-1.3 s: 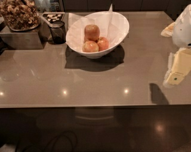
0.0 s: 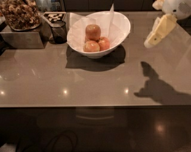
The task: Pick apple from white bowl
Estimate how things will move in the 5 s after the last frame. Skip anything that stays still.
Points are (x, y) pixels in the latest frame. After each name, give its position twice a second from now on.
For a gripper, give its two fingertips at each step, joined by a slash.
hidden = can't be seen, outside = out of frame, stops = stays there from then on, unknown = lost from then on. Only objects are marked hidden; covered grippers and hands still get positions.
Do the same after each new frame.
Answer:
robot gripper: (147, 45)/(153, 5) (138, 41)/(147, 3) (130, 37)/(140, 1) (119, 36)/(126, 1) (108, 36)/(111, 1) (97, 36)/(97, 2) (79, 35)/(74, 4) (80, 34)/(76, 3) (82, 37)/(79, 8) (85, 40)/(81, 14) (86, 41)/(84, 15)

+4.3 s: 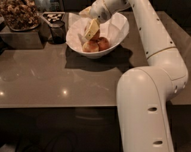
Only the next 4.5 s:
red apple: (92, 32) (92, 32) (92, 32) (92, 32) (92, 32) (92, 32) (92, 31) (87, 25) (83, 21) (82, 23)
robot gripper: (84, 40)/(80, 14) (86, 41)/(83, 15) (89, 42)/(86, 17) (91, 44)/(90, 20) (91, 43)/(91, 22) (89, 41)/(90, 24) (88, 39)/(90, 25) (83, 33)/(85, 18) (79, 30)/(81, 14) (78, 31)/(80, 16)

